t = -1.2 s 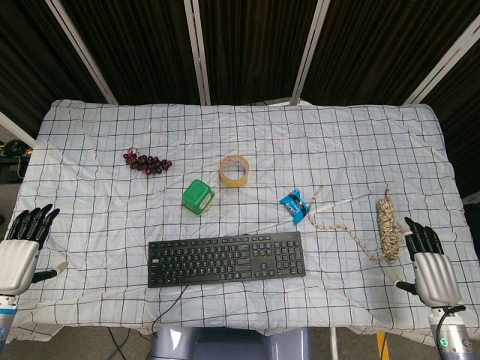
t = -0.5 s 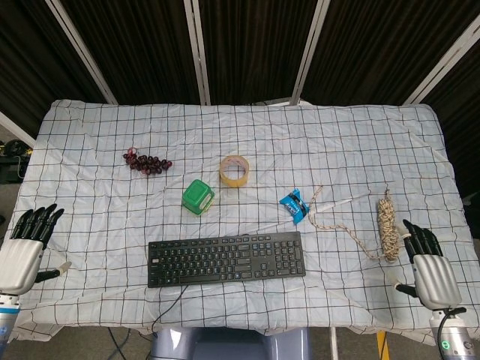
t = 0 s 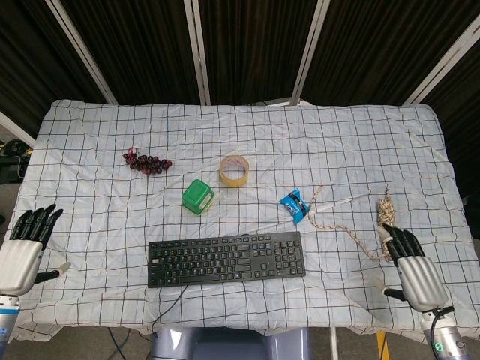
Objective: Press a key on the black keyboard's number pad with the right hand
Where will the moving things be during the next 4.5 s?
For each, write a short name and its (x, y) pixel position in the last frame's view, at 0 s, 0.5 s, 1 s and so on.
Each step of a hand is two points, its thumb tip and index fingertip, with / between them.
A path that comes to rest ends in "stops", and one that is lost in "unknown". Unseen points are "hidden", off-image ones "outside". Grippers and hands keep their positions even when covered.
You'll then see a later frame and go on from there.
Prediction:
right robot hand: (377, 279)/(377, 227) (337, 281)/(325, 242) (307, 301)/(291, 268) (295, 298)/(280, 265) (288, 292)/(276, 261) (288, 290)/(277, 259) (288, 290)/(277, 259) (289, 280)/(281, 245) (325, 274)/(322, 233) (371, 276)/(375, 229)

